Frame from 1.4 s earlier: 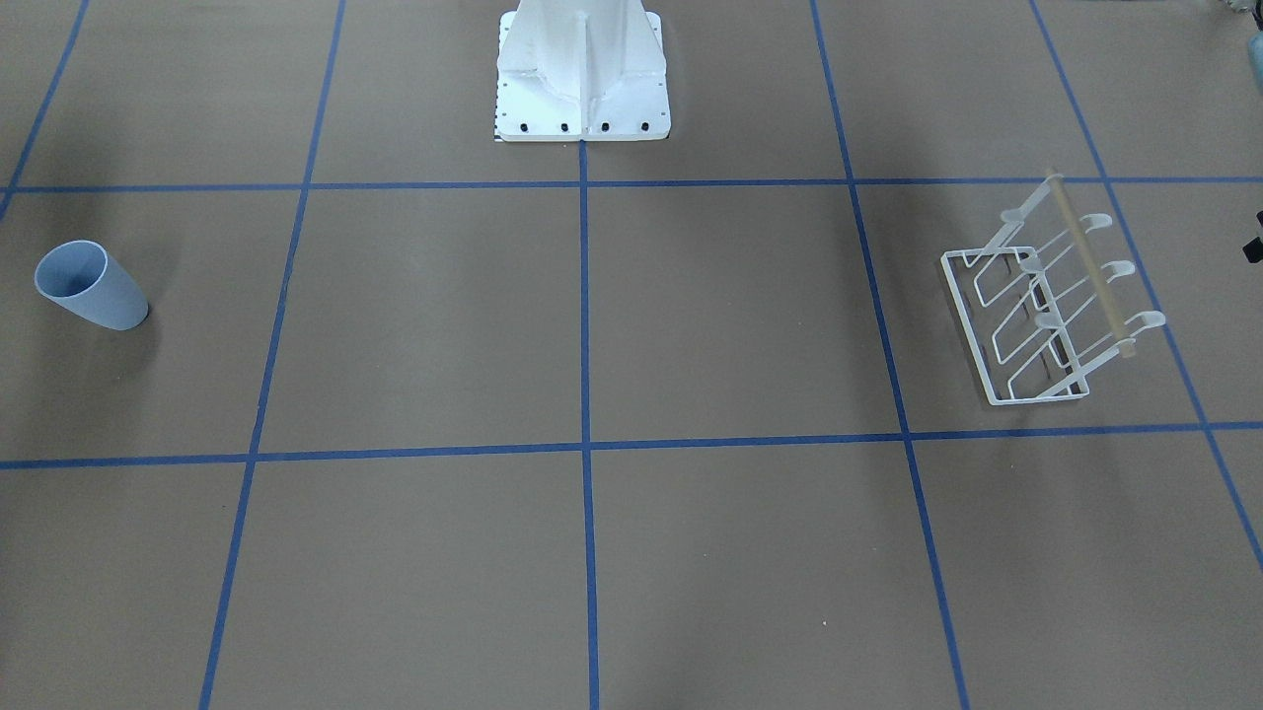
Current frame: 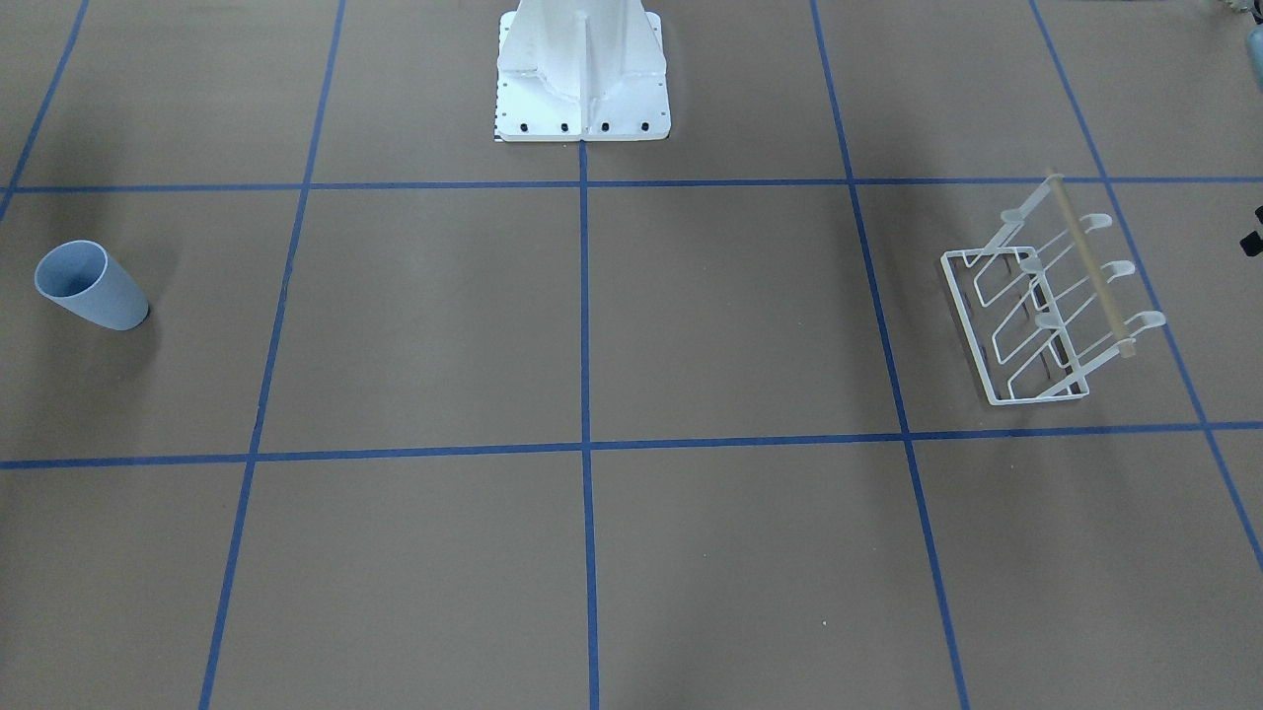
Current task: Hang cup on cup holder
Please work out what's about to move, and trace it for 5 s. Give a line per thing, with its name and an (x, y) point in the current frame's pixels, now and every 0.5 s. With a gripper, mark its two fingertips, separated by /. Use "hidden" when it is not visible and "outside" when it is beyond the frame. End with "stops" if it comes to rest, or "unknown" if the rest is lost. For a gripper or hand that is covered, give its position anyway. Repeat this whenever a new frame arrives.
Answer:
light blue cup: (93, 286) (93, 286) (93, 286) (93, 286) (93, 286) (93, 286) (93, 286) (101, 282) (114, 276) (193, 269) (293, 263)
robot's left gripper: outside/(1251, 252) outside/(1254, 246) outside/(1261, 232) outside/(1261, 232) outside/(1261, 234) outside/(1261, 233) outside/(1261, 232) outside/(1261, 230) outside/(1260, 228) outside/(1232, 215) (1236, 220)/(1172, 201)
robot's right gripper: outside outside outside outside (28, 271)/outside (70, 268)/outside (78, 279)/(2, 301) (68, 288)/(37, 296) (66, 279)/(62, 280) (128, 278)/(125, 279) (282, 265)/(280, 266)

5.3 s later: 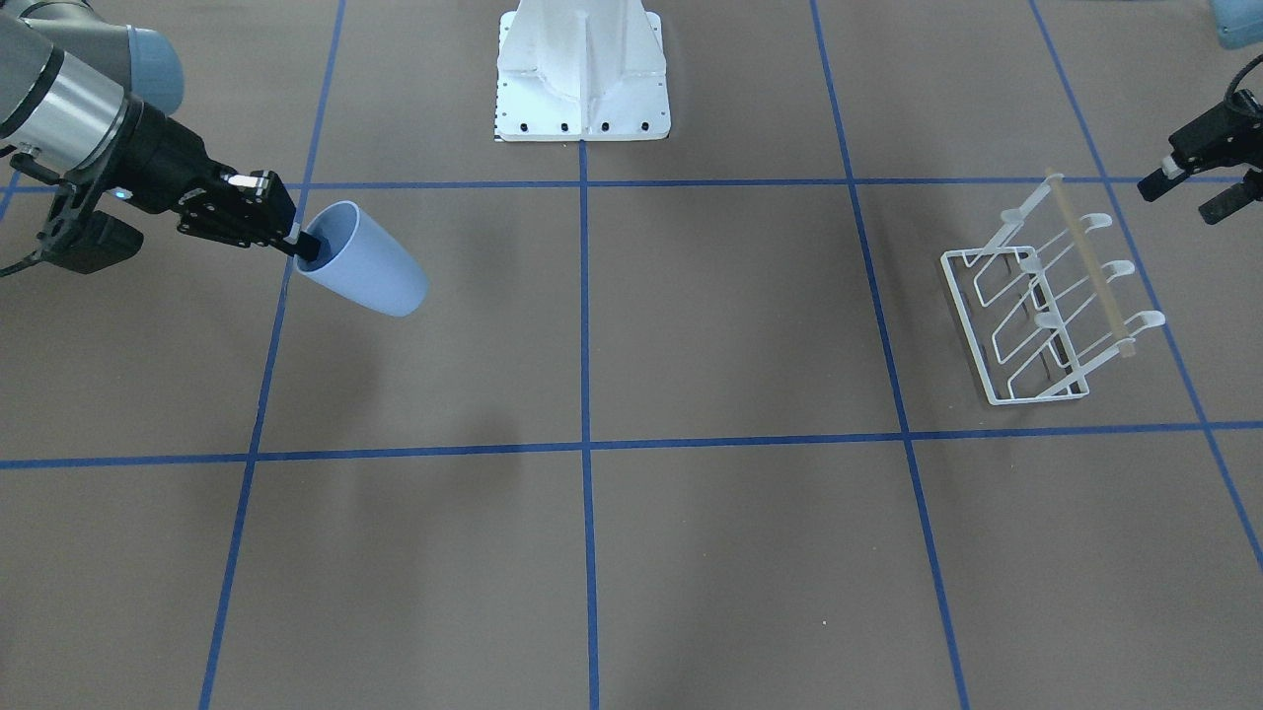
light blue cup: (363, 258) (437, 214) (510, 170) (553, 138) (569, 115) (574, 80) (578, 43) (585, 34) (592, 26) stops
robot's left gripper: (1144, 220)/(1088, 193) (1017, 243)/(957, 204) (905, 231)/(855, 191) (775, 202)/(735, 163) (733, 176)/(715, 135) (704, 132)/(703, 85) (660, 87)/(669, 36) (646, 64)/(661, 10) (640, 55)/(658, 1) (633, 47)/outside (626, 39)/outside
robot's right gripper: (360, 233)/(357, 234) (417, 194)/(415, 195) (461, 161)/(459, 162) (508, 145)/(507, 146) (518, 122)/(517, 123) (520, 87)/(519, 88) (524, 46)/(524, 47) (531, 24)/(531, 25) (540, 18)/(540, 19) stops

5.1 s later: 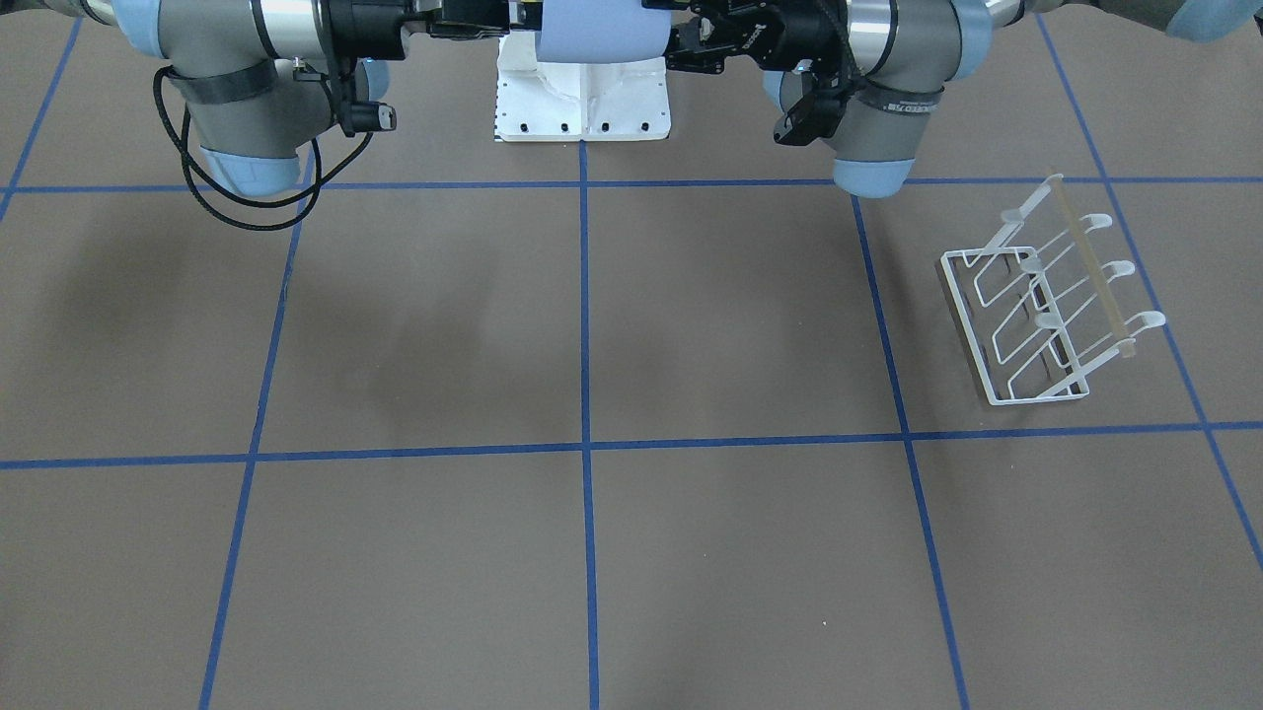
light blue cup: (602, 22) (622, 57) (641, 92) (661, 128) (802, 224) (945, 321) (1033, 352) (1070, 319) (1107, 286) (1093, 285) (1072, 293)
robot's left gripper: (625, 37)/outside (627, 34)/outside (638, 42)/(655, 5) (687, 131)/(700, 92) (786, 243)/(778, 209) (918, 324)/(886, 303) (1097, 339)/(1051, 327) (1166, 286)/(1099, 282) (1185, 244)/(1113, 245) (1137, 259)/(1070, 259) (1125, 268)/(1059, 267)
robot's right gripper: (549, 17)/(549, 18) (531, 2)/(532, 20) (467, 7)/(481, 47) (384, 87)/(396, 149) (277, 229)/(271, 289) (182, 319)/(149, 367) (67, 398)/outside outside outside outside outside

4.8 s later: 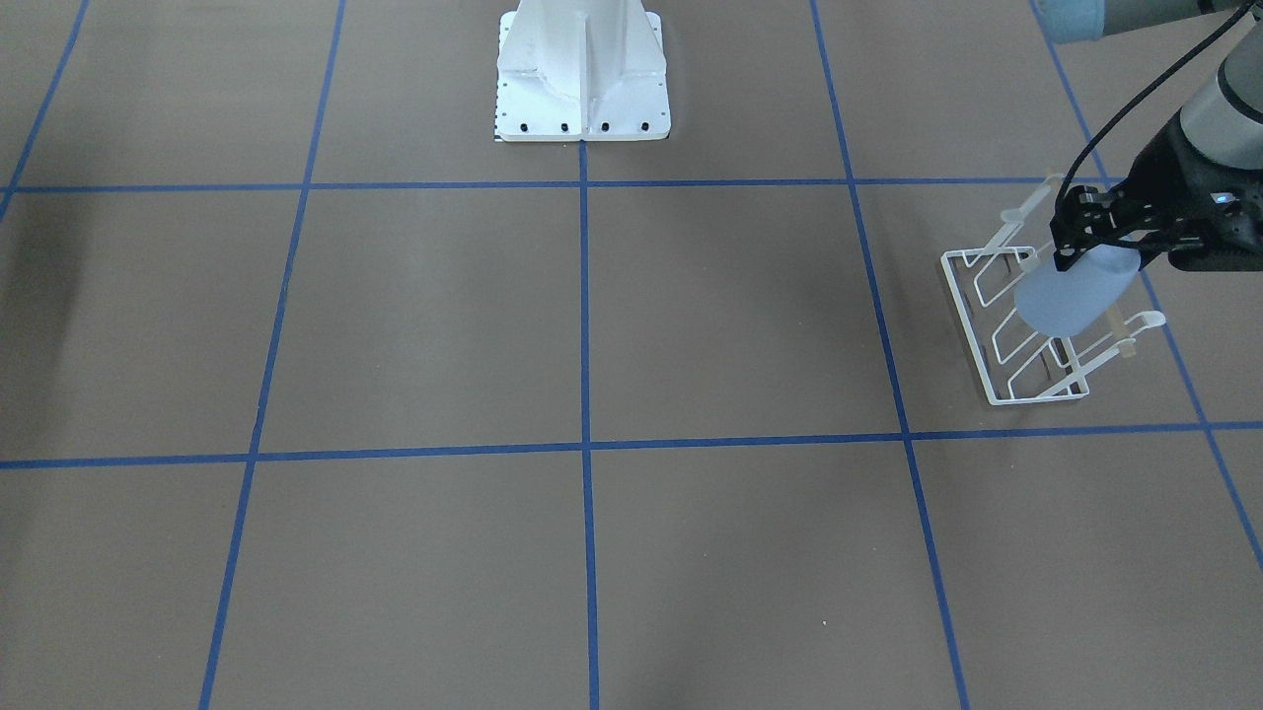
light blue cup: (1076, 290) (1067, 299) (1058, 307) (1048, 317) (1032, 332) (1022, 341) stops
robot's left gripper: (1127, 264)/(1061, 263) (1123, 282)/(1058, 281) (1117, 290)/(1054, 289) (1098, 295)/(1036, 294) (1094, 304)/(1033, 303) (1100, 309)/(1018, 306) (1109, 293)/(1022, 285) (1139, 283)/(1047, 274) (1223, 286)/(1122, 271) outside/(1186, 271) outside/(1220, 286)

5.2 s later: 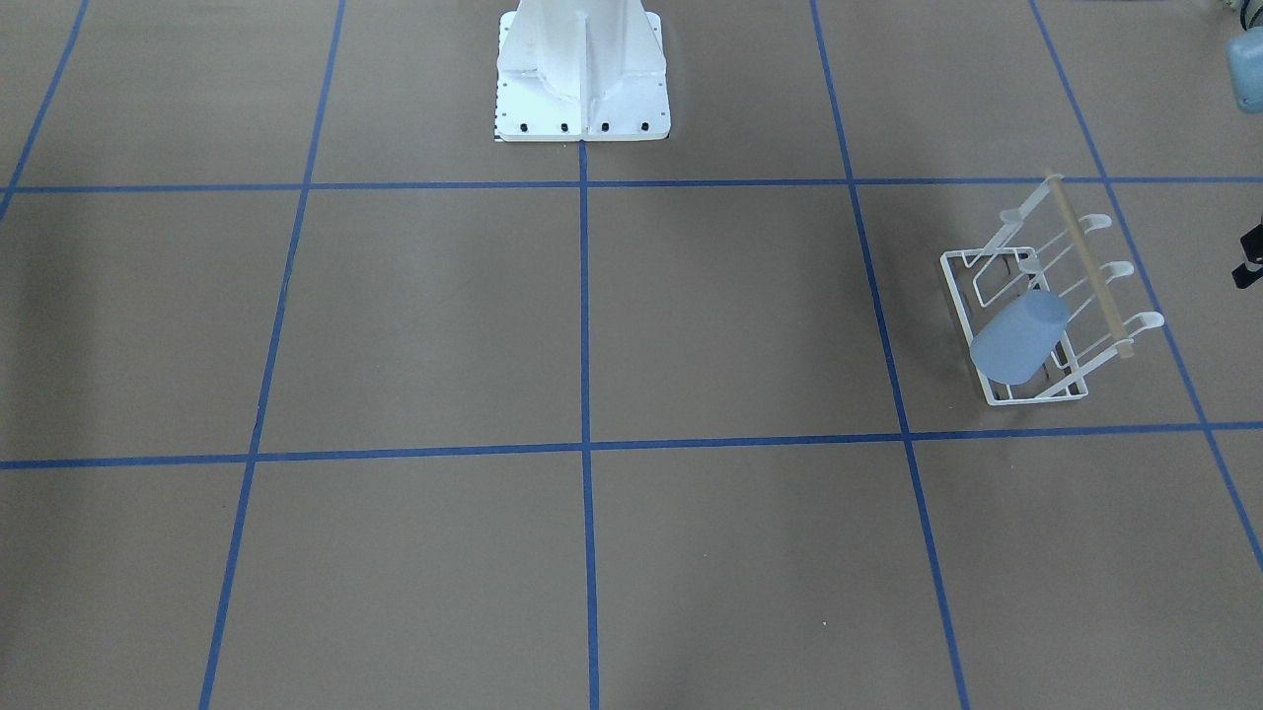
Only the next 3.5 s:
robot's left gripper: outside/(1238, 284) outside/(1256, 274) outside/(1251, 263) outside outside outside stops

